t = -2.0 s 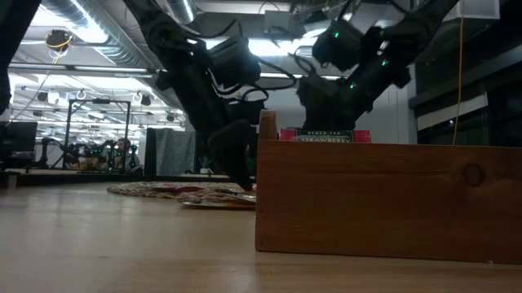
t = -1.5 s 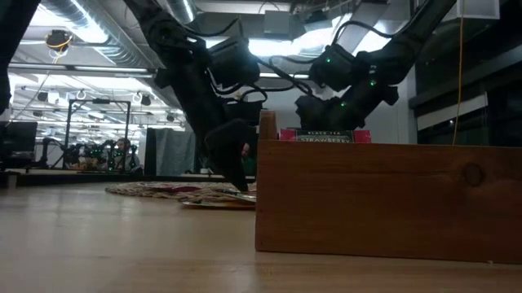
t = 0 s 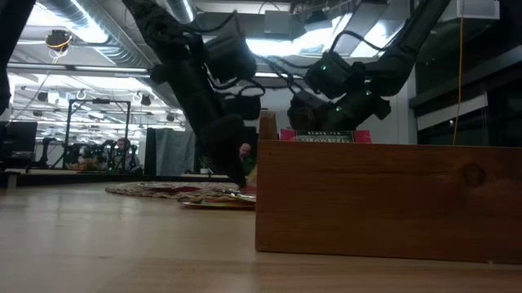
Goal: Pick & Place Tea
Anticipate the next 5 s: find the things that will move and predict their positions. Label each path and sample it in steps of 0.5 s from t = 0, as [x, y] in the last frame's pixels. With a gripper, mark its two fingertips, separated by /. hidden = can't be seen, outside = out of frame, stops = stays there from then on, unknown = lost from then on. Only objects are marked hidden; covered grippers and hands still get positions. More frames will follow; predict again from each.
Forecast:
orange tea packet: [264, 179] [298, 127] [351, 86] [431, 62] [500, 57] [520, 117] [520, 135] [520, 153] [520, 156] [520, 156] [520, 151]
robot's left gripper: [243, 183]/[244, 183] [241, 136]/[242, 136] [236, 138]/[236, 137] [236, 137]/[237, 137] [240, 135]/[241, 134] stops
robot's right gripper: [278, 167]/[278, 167] [301, 124]/[301, 124] [366, 51]/[366, 51] [467, 11]/[467, 12] outside outside outside outside outside outside outside

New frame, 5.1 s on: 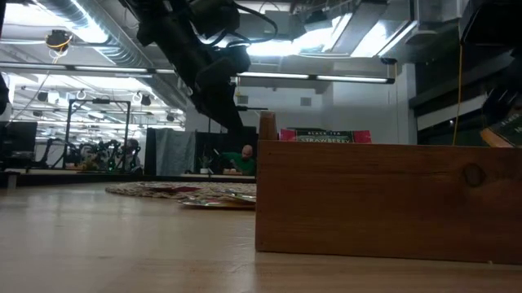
orange tea packet: [520, 150] [520, 114] [520, 113] [520, 138] [520, 148] stops
robot's left gripper: [242, 133]/[242, 133] [242, 133]/[242, 133] [242, 133]/[243, 133] [242, 133]/[243, 133] [243, 133]/[244, 132] [244, 132]/[244, 132] [235, 141]/[236, 139] [222, 149]/[223, 144] [227, 154]/[227, 150] [228, 168]/[228, 166] [257, 156]/[258, 155]
robot's right gripper: outside outside outside outside outside/[514, 131] [401, 124]/[400, 132] [352, 117]/[353, 125] [316, 137]/[315, 138] [297, 161]/[297, 162] [289, 172]/[289, 172] [317, 188]/[317, 188]

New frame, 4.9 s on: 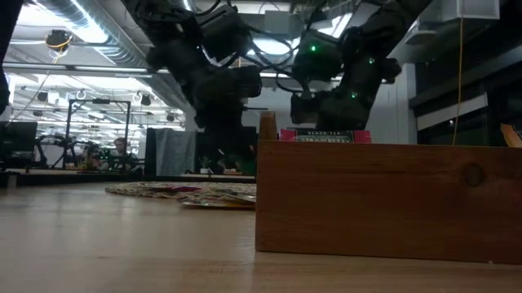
yellow-green lemon and lime tea packet: hidden hidden hidden hidden hidden hidden hidden [252, 152] [253, 146] [254, 140] [285, 106]
round woven mat: [202, 190] [202, 190] [198, 190] [194, 190] stops
robot's left gripper: [251, 160]/[252, 159] [269, 165]/[270, 165] [280, 173]/[281, 172] [267, 181]/[269, 179] [262, 189]/[270, 179] [267, 185]/[268, 184] [247, 175]/[247, 175] [217, 144]/[217, 144] [222, 139]/[222, 139] [229, 135]/[229, 135] [221, 139]/[220, 140]
robot's right gripper: [317, 188]/[317, 188] [320, 190]/[320, 190] [308, 197]/[309, 197] [307, 197]/[307, 198] [301, 196]/[301, 196] [298, 194]/[298, 194] [291, 164]/[292, 166] [255, 122]/[257, 131] [246, 111]/[249, 120] [247, 114]/[248, 116] [257, 117]/[257, 118]

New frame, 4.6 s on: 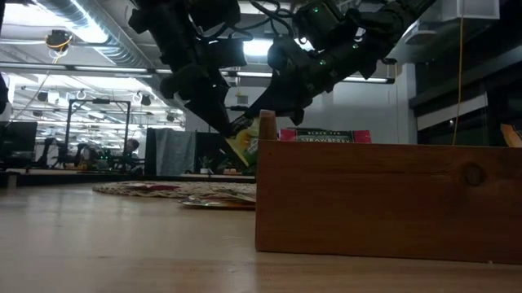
yellow-green lemon and lime tea packet: [254, 139] [293, 97] [333, 55] [398, 39] [440, 60] [446, 88] [450, 113] [463, 135] [473, 153] stops
robot's left gripper: [230, 135]/[229, 135] [217, 141]/[216, 141] [225, 136]/[224, 137] [244, 126]/[243, 126] [252, 119]/[252, 120] stops
robot's right gripper: [247, 115]/[247, 115] [262, 106]/[262, 106] [322, 30]/[322, 31] outside [425, 17]/[424, 18] [428, 52]/[428, 54] [410, 71]/[410, 75] [408, 92]/[408, 101] [432, 104]/[430, 123] [477, 81]/[469, 112] [457, 117]/[452, 141]

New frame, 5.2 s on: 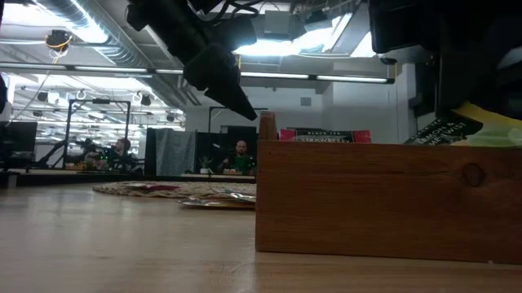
yellow-green lemon and lime tea packet: [475, 154] [468, 145] [457, 147] [445, 157] [445, 181] stops
robot's left gripper: [254, 117]/[254, 118] [255, 117]/[255, 118] [259, 113]/[259, 113] [261, 111]/[261, 112] [261, 112]/[261, 112] [257, 115]/[256, 115] [252, 119]/[252, 118] [256, 125]/[255, 124] [284, 121]/[284, 120] [276, 139]/[277, 138] [263, 177]/[263, 176]
robot's right gripper: [451, 111]/[446, 132] [458, 120]/[458, 121] [440, 101]/[440, 101] [441, 134]/[440, 138] [428, 135]/[423, 150] [375, 127]/[376, 133] [359, 166]/[359, 166] [373, 185]/[373, 185] [382, 193]/[382, 193] [346, 202]/[346, 202] [309, 207]/[309, 208]

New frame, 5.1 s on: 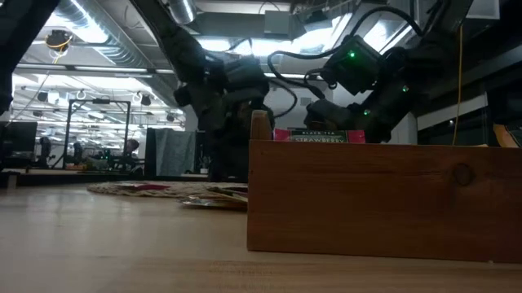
robot's left gripper: [257, 187]/[258, 185] [256, 199]/[257, 196] [254, 190]/[258, 182] [252, 191]/[257, 181] [253, 190]/[257, 181] [254, 187]/[255, 186] [255, 187]/[255, 187] [251, 186]/[251, 186] [247, 163]/[247, 163] stops
robot's right gripper: [308, 207]/[308, 207] [301, 201]/[302, 201] [304, 204]/[305, 204] [301, 201]/[301, 201] [293, 193]/[294, 193] [288, 187]/[288, 187] [286, 184]/[286, 184] [271, 162]/[273, 169] [265, 151]/[267, 156] [277, 159]/[279, 164] [287, 165]/[287, 166]

